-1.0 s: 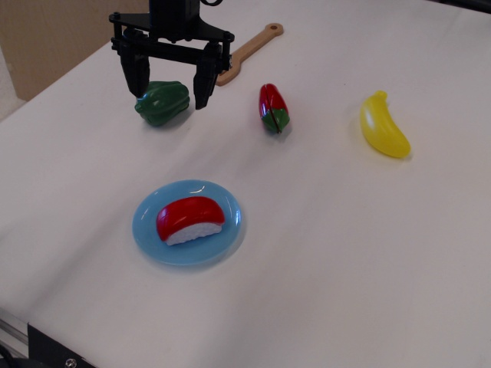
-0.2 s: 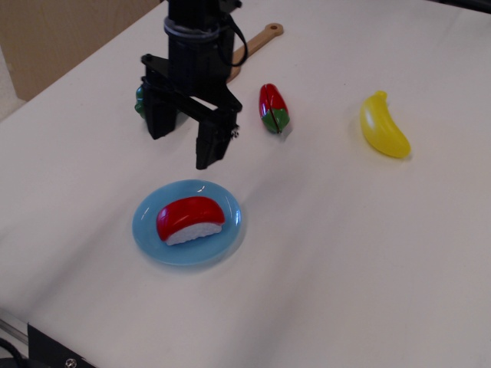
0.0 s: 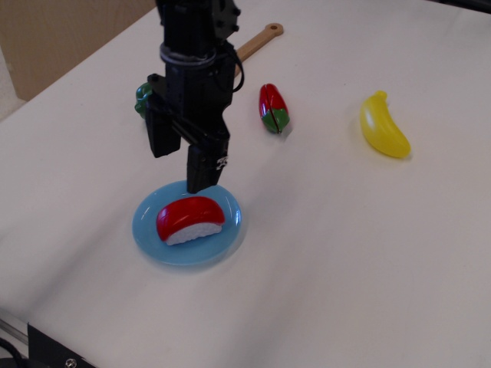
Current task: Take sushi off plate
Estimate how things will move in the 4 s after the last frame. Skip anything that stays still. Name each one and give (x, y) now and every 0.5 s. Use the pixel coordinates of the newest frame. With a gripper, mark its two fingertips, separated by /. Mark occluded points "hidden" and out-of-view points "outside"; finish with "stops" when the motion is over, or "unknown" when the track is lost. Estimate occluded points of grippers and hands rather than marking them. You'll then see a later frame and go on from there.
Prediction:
red and white toy sushi: (190, 220) (190, 220) (190, 220) (192, 212) (213, 166) (277, 155) (302, 149) (308, 155) (308, 155)
black robot gripper: (164, 154)/(201, 189) (177, 179)/(205, 220) (178, 197)/(203, 241) (186, 200)/(207, 232) (204, 156)/(229, 182) (269, 145)/(293, 170) (295, 140)/(315, 164) (290, 130)/(315, 159) (260, 92)/(295, 124)

